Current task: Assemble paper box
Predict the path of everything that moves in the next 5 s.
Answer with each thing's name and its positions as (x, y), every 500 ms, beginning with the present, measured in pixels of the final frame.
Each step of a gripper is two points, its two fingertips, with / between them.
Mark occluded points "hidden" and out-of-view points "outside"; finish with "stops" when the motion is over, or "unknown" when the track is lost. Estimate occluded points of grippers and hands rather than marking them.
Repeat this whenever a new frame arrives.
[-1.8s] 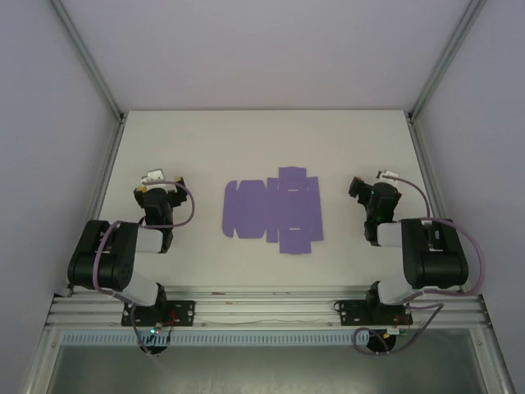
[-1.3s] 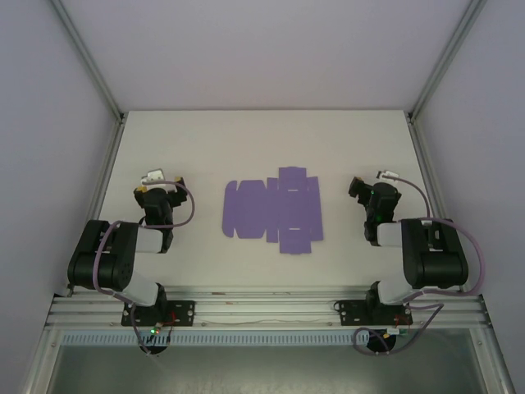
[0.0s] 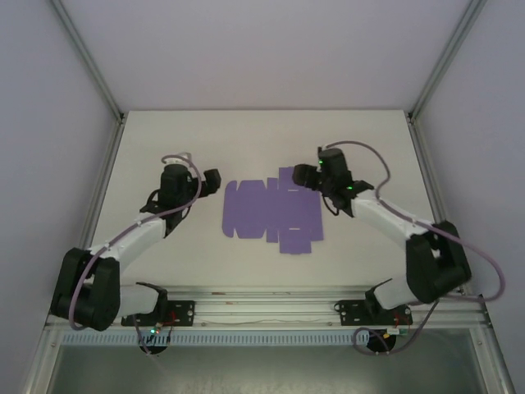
purple paper box blank: (275, 210) (276, 209) (277, 201) (278, 196) (278, 188) (277, 178) (276, 167) (277, 158) (278, 149) (273, 181) (269, 209)
robot's left gripper: (187, 175)/(214, 170) (199, 189)/(224, 184) (225, 200)/(244, 195) (237, 194)/(250, 190) (235, 192)/(247, 190) (237, 198)/(237, 198) (241, 168)/(242, 169) (234, 166)/(235, 166) (229, 166)/(230, 166) (185, 187)/(213, 181) (200, 175)/(228, 171)
robot's right gripper: (293, 173)/(313, 171) (294, 196)/(303, 197) (295, 192)/(302, 194) (295, 191)/(302, 192) (295, 191)/(302, 192) (294, 191)/(304, 192) (309, 167)/(331, 165) (320, 173)/(329, 171) (324, 169)/(324, 169) (309, 183)/(309, 183) (294, 182)/(294, 182)

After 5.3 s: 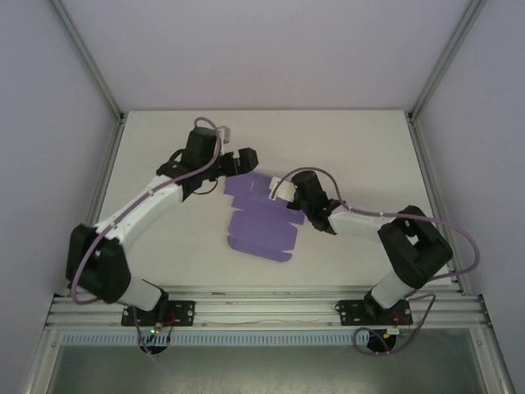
purple paper box blank: (267, 213) (267, 212) (267, 213) (266, 214) (265, 214) (265, 206) (264, 208) (262, 205) (262, 197) (257, 201) (257, 200)
robot's left gripper: (230, 160)/(255, 157) (247, 164)/(266, 163) (255, 172)/(269, 169) (265, 169)/(267, 168) (243, 171)/(265, 167) (190, 201)/(215, 194) (211, 192)/(231, 188) (225, 190)/(241, 189) (223, 193)/(238, 192) (214, 167)/(233, 170) (229, 176)/(233, 177)

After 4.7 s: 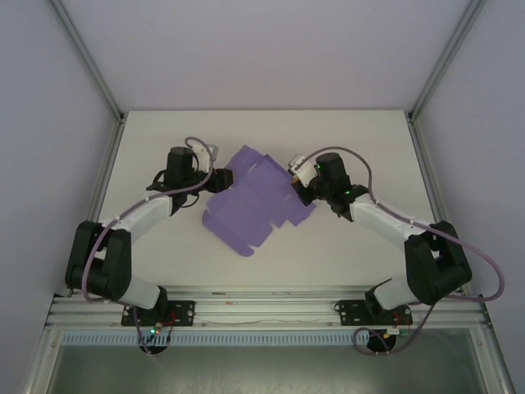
purple paper box blank: (255, 200) (258, 200) (262, 209) (266, 209) (262, 207) (260, 205) (261, 203) (261, 202) (263, 204) (266, 206) (262, 210)
robot's left gripper: (223, 170)/(234, 173) (231, 179)/(232, 179) (237, 192)/(237, 192) (246, 193)/(246, 193) (243, 185)/(266, 202) (197, 178)/(224, 180) (229, 189)/(244, 190) (242, 186)/(248, 187) (238, 190)/(248, 190) (237, 193)/(247, 193) (239, 197)/(247, 196)
robot's right gripper: (290, 181)/(290, 181) (289, 177)/(289, 177) (290, 183)/(290, 183) (292, 183)/(292, 183) (291, 183)/(291, 182) (290, 180)/(290, 179) (288, 180)/(288, 180) (288, 180)/(288, 179) (287, 184)/(288, 183) (287, 183)/(287, 183) (276, 187)/(276, 187)

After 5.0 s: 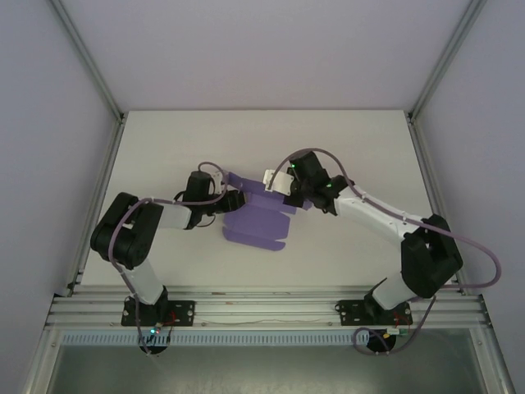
purple paper box blank: (262, 210) (262, 210) (264, 211) (266, 211) (266, 210) (270, 213) (279, 213) (272, 209) (268, 207) (270, 209) (273, 218)
robot's left gripper: (239, 197)/(247, 196) (242, 198)/(247, 197) (244, 200)/(247, 199) (217, 190)/(241, 186) (188, 179)/(213, 172) (220, 184)/(233, 181) (238, 187)/(242, 187) (215, 184)/(230, 181) (205, 198)/(216, 196) (229, 197)/(239, 198) (234, 205)/(243, 207)

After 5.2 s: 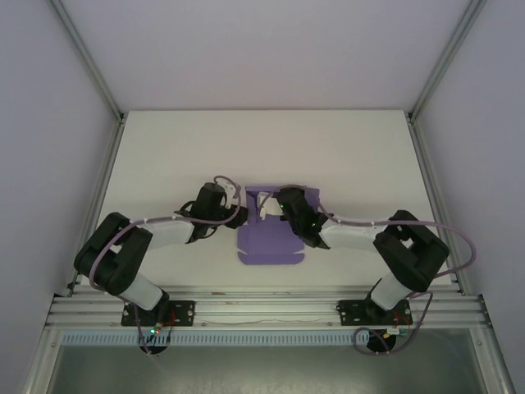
purple paper box blank: (275, 222) (273, 218) (271, 214) (269, 210) (267, 207) (266, 203) (265, 202) (263, 202) (262, 203) (260, 205) (258, 208)
robot's left gripper: (238, 206)/(247, 209) (237, 197)/(249, 202) (236, 195)/(248, 200) (238, 188)/(249, 193) (246, 181)/(253, 184) (249, 175)/(250, 175) (247, 173)/(247, 174) (243, 174)/(248, 175) (244, 175)/(245, 175) (241, 178)/(243, 178) (227, 178)/(248, 179)
robot's right gripper: (278, 190)/(278, 189) (279, 186)/(279, 186) (277, 188)/(277, 187) (275, 186)/(275, 186) (276, 183)/(276, 183) (278, 180)/(277, 180) (276, 180)/(276, 180) (273, 181)/(273, 180) (270, 180)/(270, 180) (269, 181)/(269, 181) (269, 188)/(269, 188)

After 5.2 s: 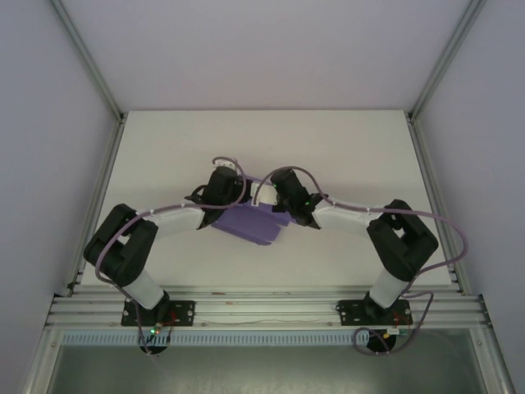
robot's left gripper: (227, 179)/(248, 181) (218, 184)/(235, 184) (237, 180)/(242, 180) (242, 178)/(247, 179) (245, 184)/(246, 185) stops
robot's right gripper: (269, 188)/(269, 188) (269, 189)/(269, 189) (271, 190)/(271, 190) (273, 191)/(273, 191) (274, 189)/(274, 185) (270, 186)/(272, 174) (261, 190)/(261, 176) (261, 179)/(261, 179) stops

